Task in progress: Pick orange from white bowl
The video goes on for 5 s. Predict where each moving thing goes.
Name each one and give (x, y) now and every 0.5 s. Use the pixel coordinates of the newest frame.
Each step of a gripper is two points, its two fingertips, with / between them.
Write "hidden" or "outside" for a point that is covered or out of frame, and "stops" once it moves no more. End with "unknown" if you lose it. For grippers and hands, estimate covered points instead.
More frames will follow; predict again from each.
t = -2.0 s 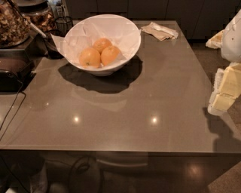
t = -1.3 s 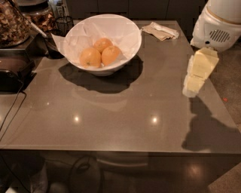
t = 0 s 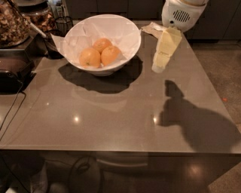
robot gripper with yellow fingers: (157, 70)/(166, 26) (150, 66)/(161, 23) (143, 61)/(155, 20) (137, 56)/(150, 18) (129, 52)/(144, 17) (120, 49)/(136, 17) (106, 49)/(126, 21) (96, 48)/(119, 25) (99, 51)/(123, 30) (102, 54)/(126, 35) (104, 56)/(127, 37)

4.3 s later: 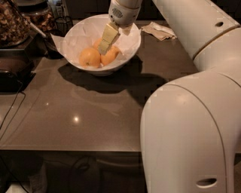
robot gripper with yellow fingers: (102, 53)/(126, 34) (103, 55)/(126, 37) (103, 57)/(125, 38) (103, 58)/(124, 40) (105, 59)/(124, 41) (105, 61)/(123, 45) (104, 63)/(122, 49) (104, 65)/(121, 52) (104, 65)/(120, 52) (104, 65)/(119, 53) (105, 64)/(118, 51)

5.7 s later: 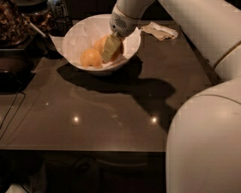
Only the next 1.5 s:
orange: (111, 48) (108, 49) (104, 49) (102, 49)
robot gripper with yellow fingers: (105, 61)/(117, 46) (101, 62)/(114, 46) (98, 64)/(110, 47) (95, 64)/(108, 47)

